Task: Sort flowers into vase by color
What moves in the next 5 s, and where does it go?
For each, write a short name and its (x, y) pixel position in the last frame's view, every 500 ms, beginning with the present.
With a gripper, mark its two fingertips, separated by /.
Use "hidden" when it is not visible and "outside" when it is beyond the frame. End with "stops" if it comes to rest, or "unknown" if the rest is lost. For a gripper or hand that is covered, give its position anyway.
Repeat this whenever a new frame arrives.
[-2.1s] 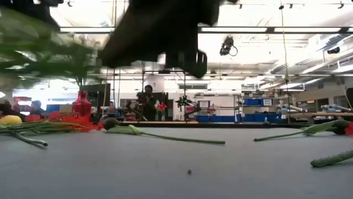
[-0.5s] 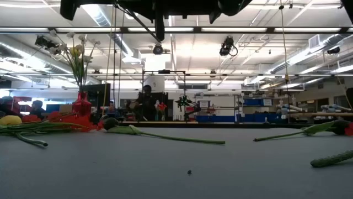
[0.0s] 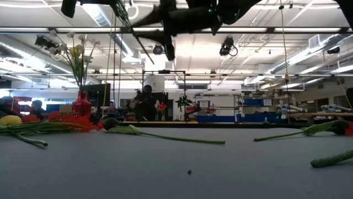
white flower bunch: (114, 4) (101, 7) (98, 20) (94, 31) (95, 33) (91, 37) (89, 43) (87, 49) (86, 55) stops
robot's left gripper: (116, 1)/(117, 1) (104, 13)/(105, 13) (102, 38)/(103, 38) (93, 45)/(94, 45) (95, 40)/(96, 40) (89, 43)/(90, 43) (91, 43)/(92, 43) (86, 49)/(87, 49) (89, 57)/(91, 57) (80, 58)/(88, 60) (69, 51)/(82, 56)
robot's right gripper: (131, 27)/(133, 35) (141, 36)/(143, 46) (149, 40)/(150, 49) (157, 52)/(159, 60) (160, 57)/(162, 64) (160, 58)/(162, 65) (160, 58)/(162, 65) (160, 58)/(162, 65) (161, 59)/(163, 66) (162, 62)/(164, 69) (162, 64)/(165, 71)

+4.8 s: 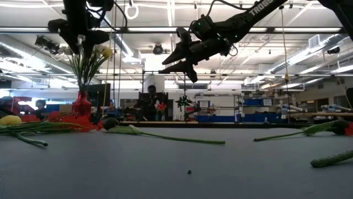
yellow tulip: (18, 130) (18, 130) (18, 130) (18, 130) (18, 130) (18, 130) (18, 130) (18, 130) (19, 130) (21, 130) (29, 130)
robot's left gripper: (77, 55)/(89, 59) (65, 43)/(80, 46) (87, 32)/(101, 28) (88, 34)/(104, 31) (54, 48)/(74, 48) (37, 35)/(52, 30) (47, 30)/(53, 22) (45, 27)/(50, 17) (40, 27)/(45, 17) (46, 28)/(53, 19) (44, 28)/(51, 19)
robot's right gripper: (162, 62)/(164, 69) (164, 69)/(167, 76) (166, 69)/(169, 76) (184, 74)/(187, 81) (176, 65)/(179, 73) (127, 41)/(132, 53) (95, 42)/(105, 57) (20, 79)/(44, 86) (32, 132)/(60, 133) (56, 144)/(72, 143) (106, 141)/(108, 141)

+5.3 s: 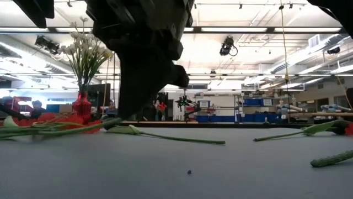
yellow tulip: (39, 130) (41, 138) (42, 138) (47, 137) hidden hidden hidden (47, 4) (66, 20) (96, 35) (121, 30)
red flower bunch: (46, 125) (45, 127) (45, 127) (44, 128) (42, 119) (40, 109) (40, 116) (45, 127) stops
robot's left gripper: (44, 28)/(51, 18) (44, 27)/(51, 17) (43, 27)/(50, 17) (42, 27)/(48, 17) (44, 15)/(51, 2) outside outside outside outside outside outside
robot's right gripper: (125, 115)/(126, 116) (59, 115)/(87, 124) (64, 152)/(78, 151) (75, 145)/(76, 145) (55, 31)/(55, 31) (58, 6)/(58, 6) outside outside (93, 35)/(93, 35) (116, 46)/(116, 46) (145, 51)/(145, 51)

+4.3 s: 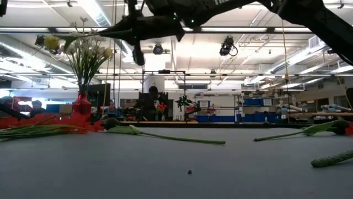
yellow tulip: (85, 36) (111, 32) (136, 27) (142, 14) (143, 1) hidden hidden (80, 17) (88, 23) (88, 30) (92, 36)
robot's left gripper: outside outside (98, 3)/outside outside outside outside (88, 20)/(88, 20) (83, 30)/(83, 30) (92, 32)/(92, 32) (90, 37)/(90, 37) (100, 39)/(100, 39)
robot's right gripper: (102, 32)/(102, 32) (135, 54)/(135, 54) (153, 36)/(153, 36) (154, 8)/(154, 8) (153, 5)/(153, 5) (157, 31)/(156, 38) (164, 50)/(165, 59) (168, 57)/(170, 64) (172, 60)/(174, 67) stops

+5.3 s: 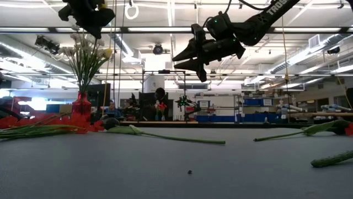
white flower bunch: (84, 58) (82, 59) (80, 59) (84, 60) (85, 61) (90, 61) (92, 60) (93, 60) stops
yellow tulip: (94, 39) (91, 44) (91, 50) (91, 54) (91, 59) (95, 61) (99, 61) (102, 59) (105, 58) stops
red glass vase: (82, 109) (81, 109) (81, 108) (83, 108) (83, 108) (89, 107) (92, 107) stops
robot's left gripper: (99, 39)/(100, 39) (93, 43)/(93, 43) (93, 51)/(94, 51) (93, 50)/(93, 50) (94, 59)/(94, 59) (97, 57)/(98, 57) (102, 65)/(103, 65) (104, 62)/(109, 62) (103, 45)/(111, 44) (102, 23)/(110, 19) (116, 9)/(121, 3)
robot's right gripper: (172, 59)/(173, 66) (173, 60)/(174, 67) (171, 59)/(173, 66) (172, 62)/(173, 70) (173, 65)/(175, 72) (174, 66)/(175, 73) (175, 67)/(176, 74) (175, 68)/(177, 75) (175, 68)/(177, 76) (182, 82)/(186, 90) (227, 81)/(232, 87)

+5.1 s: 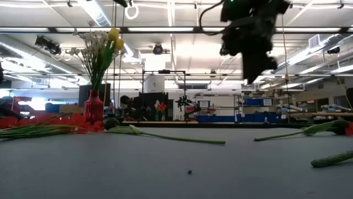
flower with thick fuzzy green stem: (336, 159) (336, 159) (336, 159) (336, 159) (336, 159) (336, 159) (336, 162) (299, 135) (218, 66) (166, 19) (147, 10)
robot's left gripper: (126, 8)/(131, 2) (149, 0)/outside outside outside outside (138, 20)/(143, 11) (134, 35)/(139, 24) (124, 34)/(126, 27) (121, 10)/outside outside outside
robot's right gripper: (243, 79)/(248, 84) (300, 76)/(308, 83) outside outside outside outside outside outside (332, 0)/(334, 3) outside outside

